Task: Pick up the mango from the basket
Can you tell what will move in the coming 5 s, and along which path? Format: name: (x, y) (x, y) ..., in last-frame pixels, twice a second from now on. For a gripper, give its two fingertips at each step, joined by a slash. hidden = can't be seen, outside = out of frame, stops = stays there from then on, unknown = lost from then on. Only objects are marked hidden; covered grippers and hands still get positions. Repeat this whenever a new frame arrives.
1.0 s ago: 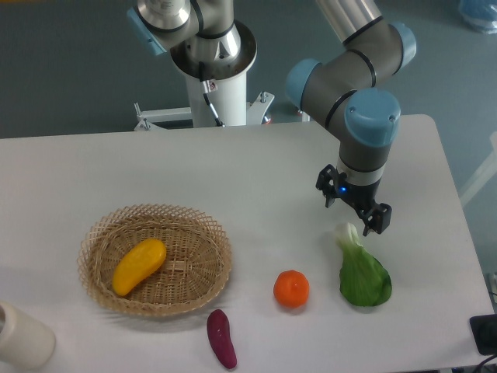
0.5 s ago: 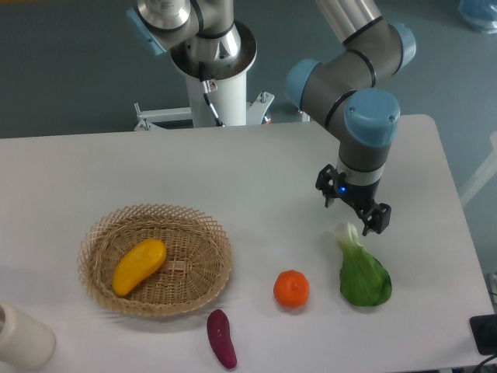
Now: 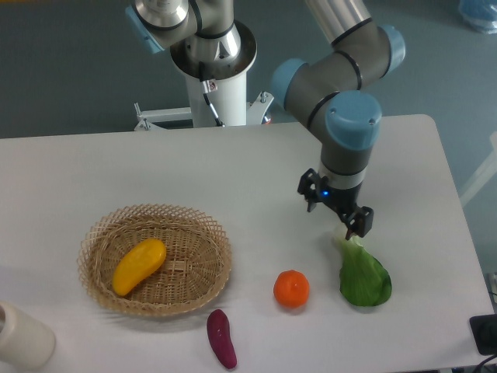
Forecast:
yellow mango: (139, 266) (139, 266) (139, 266) (139, 266) (139, 266) (139, 266) (140, 268) (143, 268) (172, 266) (207, 264) (236, 258)
gripper: (351, 233)/(316, 207) (302, 255)/(262, 233) (221, 270)/(181, 250) (170, 268)/(134, 245) (163, 271)/(129, 248) (159, 269)/(127, 245) (152, 265)/(135, 253) (152, 265)/(140, 257) (173, 262)/(159, 255) (225, 256)/(210, 248) (264, 253)/(247, 244)

